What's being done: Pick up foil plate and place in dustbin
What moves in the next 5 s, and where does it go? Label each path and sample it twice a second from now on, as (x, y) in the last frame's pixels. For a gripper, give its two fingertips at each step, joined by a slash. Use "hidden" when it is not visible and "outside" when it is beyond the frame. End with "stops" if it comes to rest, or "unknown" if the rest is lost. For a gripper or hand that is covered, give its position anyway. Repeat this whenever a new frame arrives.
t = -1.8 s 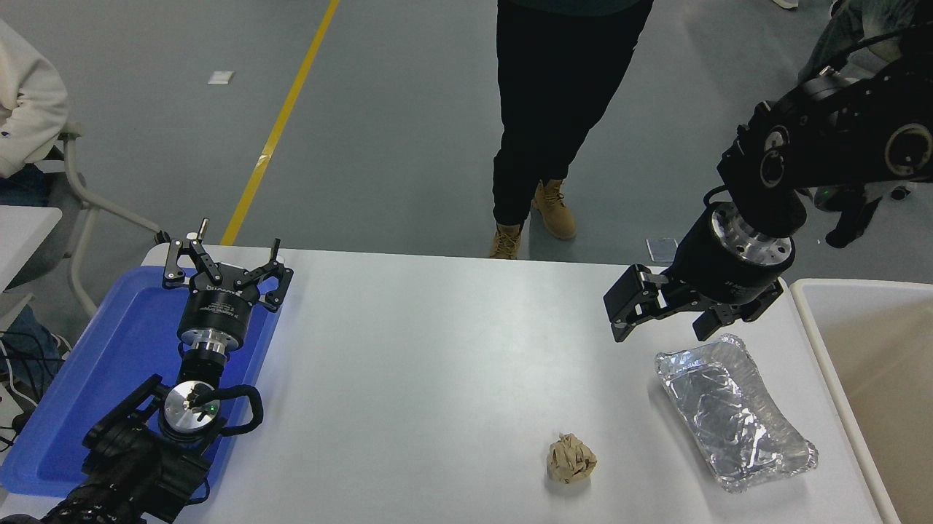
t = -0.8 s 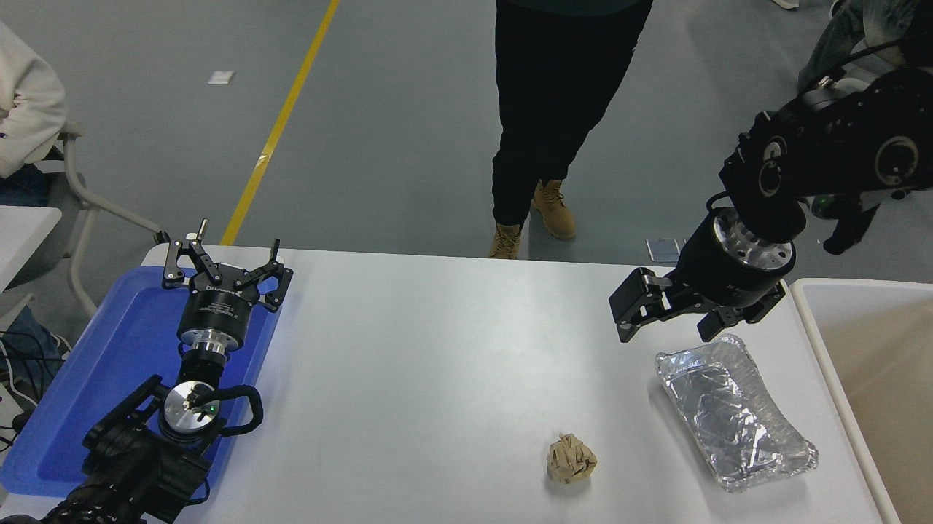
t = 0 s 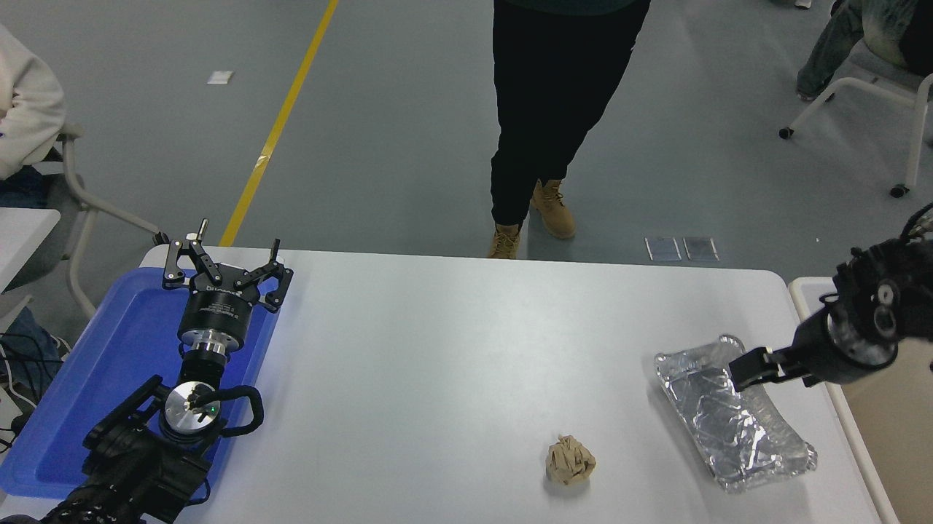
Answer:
foil plate: (733, 412) (733, 412) (733, 412) (733, 412) (724, 408) (742, 383) (782, 344) (810, 312) (822, 293) (875, 290) (932, 288)
robot's right gripper: (743, 385)/(808, 380) (750, 398)/(811, 390) (743, 406)/(794, 396) (760, 406)/(760, 406) (749, 402)/(749, 402) (768, 376)/(768, 376) (815, 329)/(815, 329) (844, 293)/(844, 293) (872, 271)/(872, 271) (921, 274)/(921, 274) outside

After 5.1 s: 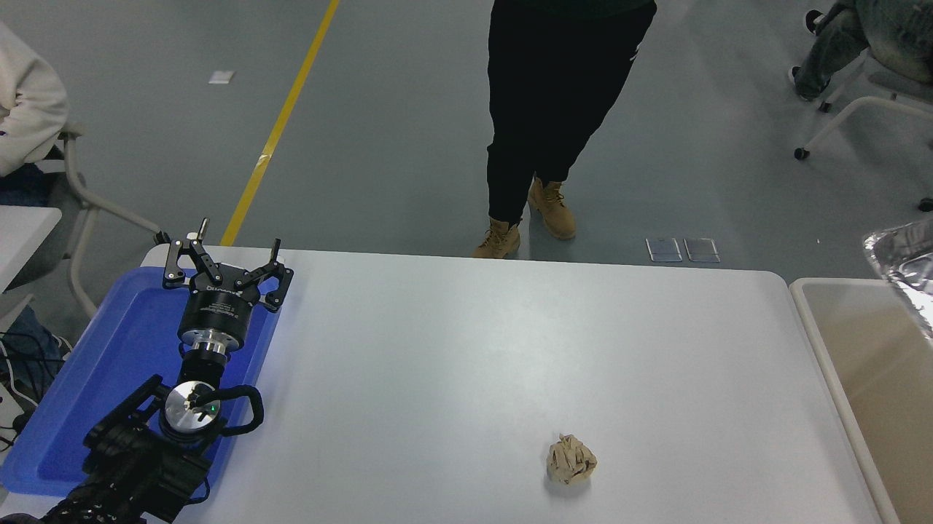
foil plate: (932, 285) (932, 305) (932, 363) (904, 420) hidden hidden hidden hidden hidden hidden hidden
robot's right gripper: outside outside outside outside (925, 373)/outside (873, 318)/outside (801, 278)/(868, 277) (697, 291)/(757, 288) (642, 288)/(703, 280) (642, 305)/(709, 290) (614, 311)/(690, 296)

